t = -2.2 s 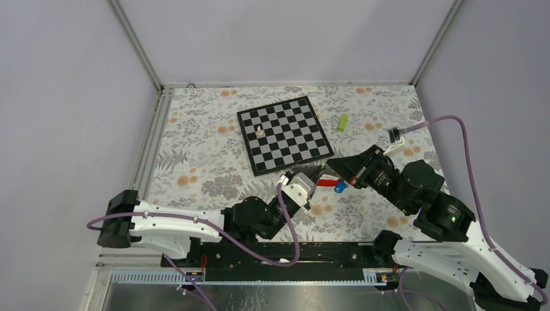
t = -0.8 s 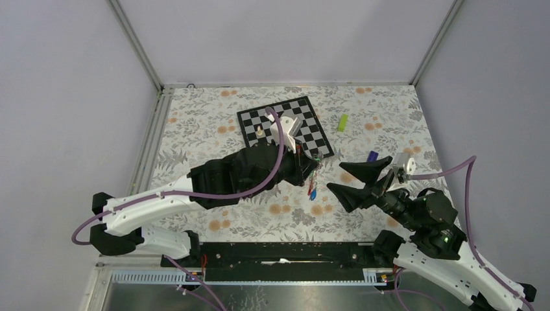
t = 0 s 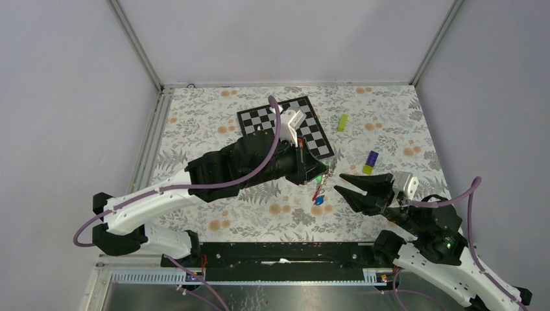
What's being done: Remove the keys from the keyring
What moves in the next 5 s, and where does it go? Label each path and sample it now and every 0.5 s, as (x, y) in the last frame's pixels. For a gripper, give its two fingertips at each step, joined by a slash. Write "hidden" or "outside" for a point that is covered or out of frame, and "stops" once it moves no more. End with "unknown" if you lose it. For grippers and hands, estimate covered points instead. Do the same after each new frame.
red-handled keyring with green- and blue-tagged keys: (324, 181) (327, 186) (329, 184) (333, 184) (343, 192) (348, 204) (353, 207) (353, 205) (353, 201) (357, 205) (358, 205)
robot's left gripper: (327, 168)/(327, 168) (331, 171)/(331, 171) (335, 174)/(335, 174) (336, 175)/(336, 175) (332, 179)/(332, 179) (334, 190)/(334, 190) (339, 199)/(339, 199) (334, 208)/(334, 208) (330, 207)/(330, 207) (328, 213)/(328, 213) (328, 212)/(328, 212)
robot's right gripper: (333, 185)/(338, 174) (331, 182)/(335, 174) (330, 180)/(333, 175) (333, 177)/(333, 177) (343, 186)/(343, 186) (344, 197)/(344, 197) (351, 206)/(351, 206) (346, 210)/(346, 210) (344, 212)/(344, 211) stops

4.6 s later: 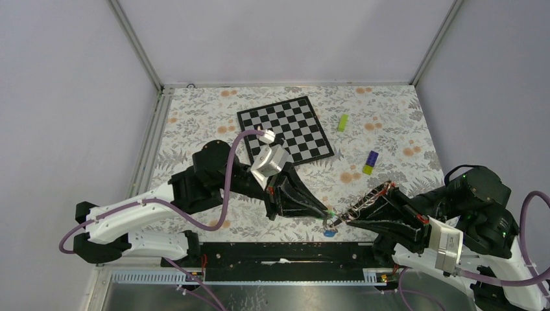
red-handled keyring with green- and blue-tagged keys: (358, 206) (358, 204) (349, 199) (354, 199) (357, 203) (358, 206) (354, 212) (344, 220) (333, 222) (331, 221) (332, 226)
robot's left gripper: (328, 213)/(328, 213) (328, 212)/(328, 212) (328, 211)/(328, 211) (329, 209)/(329, 209) (329, 207)/(329, 207) (329, 207)/(329, 207) (324, 208)/(324, 210) (317, 206)/(318, 218) (293, 166)/(303, 193) (300, 171)/(307, 205) (322, 192)/(323, 227)
robot's right gripper: (344, 219)/(344, 219) (343, 214)/(343, 214) (339, 208)/(339, 208) (341, 210)/(341, 210) (347, 212)/(347, 212) (347, 211)/(347, 211) (341, 212)/(341, 212) (352, 222)/(352, 222) (339, 213)/(339, 213) (334, 212)/(334, 212) (334, 216)/(334, 216)

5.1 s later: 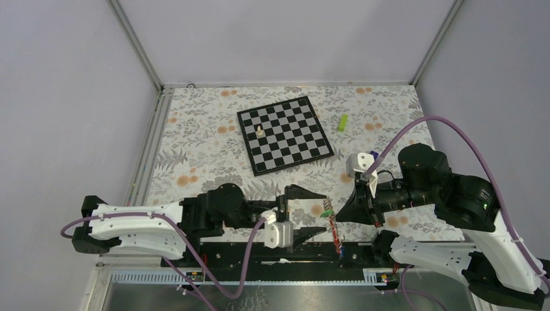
red-handled keyring with green- and blue-tagged keys: (333, 228) (333, 235) (332, 236) (335, 239) (334, 241) (333, 244) (333, 248) (331, 248) (331, 242) (331, 233) (330, 231)
robot's left gripper: (328, 198)/(327, 228) (332, 204)/(330, 228) (332, 212)/(329, 232) (329, 211)/(326, 231) (329, 213)/(327, 228) (330, 217)/(328, 228) (332, 214)/(330, 231) (335, 217)/(333, 233) (334, 228)/(334, 228) (324, 222)/(324, 222) (321, 216)/(321, 216)
robot's right gripper: (334, 217)/(334, 217) (335, 224)/(335, 224) (335, 225)/(335, 225) (335, 227)/(335, 227) (336, 230)/(336, 230) (335, 232)/(335, 232) (336, 233)/(336, 233) (335, 233)/(335, 233) (335, 233)/(335, 233) (334, 225)/(334, 225) (333, 221)/(333, 221)

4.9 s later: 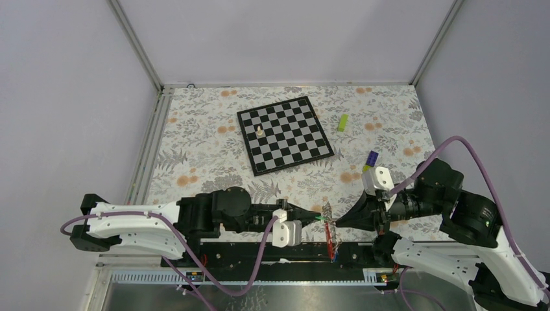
red-handled keyring with green- and blue-tagged keys: (330, 231) (327, 233) (330, 232) (332, 233) (333, 238) (334, 245) (335, 248) (336, 249) (339, 249) stops
robot's left gripper: (322, 217)/(322, 217) (327, 214)/(327, 215) (324, 203)/(326, 223) (322, 208)/(322, 235) (323, 211)/(321, 235) (327, 215)/(325, 231) (330, 218)/(328, 233) (333, 223)/(330, 237) (335, 225)/(332, 240) (336, 228)/(333, 242) (335, 235)/(335, 237)
robot's right gripper: (334, 222)/(334, 222) (332, 222)/(332, 222) (333, 223)/(333, 223) (336, 224)/(336, 224) (336, 232)/(336, 232) (337, 235)/(337, 235) stops

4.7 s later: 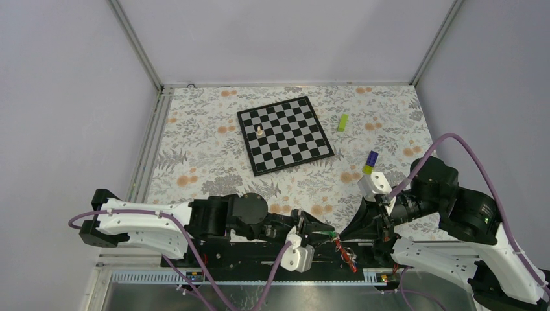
red-handled keyring with green- and blue-tagged keys: (341, 248) (340, 245) (339, 243) (337, 234) (335, 222) (333, 210) (334, 204) (336, 204) (335, 199) stops
robot's left gripper: (336, 231)/(334, 238) (335, 237)/(335, 237) (330, 233)/(330, 233) (326, 229)/(326, 229) (329, 218)/(329, 218) (332, 200)/(332, 200) (330, 197)/(330, 197) (331, 198)/(331, 198) (330, 200)/(330, 200) stops
robot's right gripper: (337, 236)/(337, 236) (339, 235)/(339, 235) (337, 232)/(337, 232) (333, 231)/(333, 231) (333, 221)/(333, 221) (340, 200)/(340, 200) (336, 198)/(336, 198) (342, 198)/(342, 198) (343, 198)/(343, 198) (341, 200)/(341, 200) (339, 201)/(339, 201)

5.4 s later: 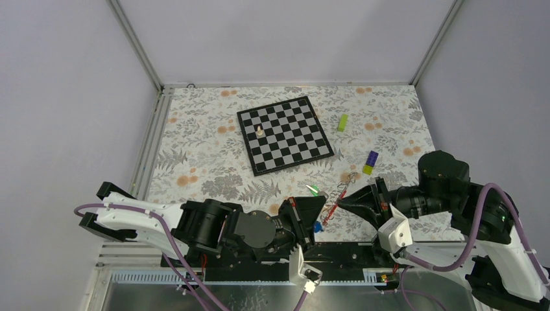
red-handled keyring with green- and blue-tagged keys: (335, 203) (331, 205) (326, 210) (332, 205) (336, 200) (328, 200) (326, 208) (324, 218) (326, 226) (326, 223) (324, 221)
robot's left gripper: (326, 202)/(326, 202) (325, 203)/(325, 203) (326, 206)/(326, 206) (328, 193)/(328, 193) (327, 193)/(327, 193) (326, 200)/(326, 200) (324, 212)/(324, 212) (320, 222)/(320, 222) stops
robot's right gripper: (335, 202)/(335, 202) (333, 201)/(333, 201) (334, 199)/(333, 193) (351, 193)/(358, 173) (347, 182)/(356, 159) (327, 196)/(336, 168) (332, 215)/(335, 181) (339, 226)/(337, 189) (331, 224)/(328, 189) (325, 223)/(322, 194) (320, 224)/(317, 201)

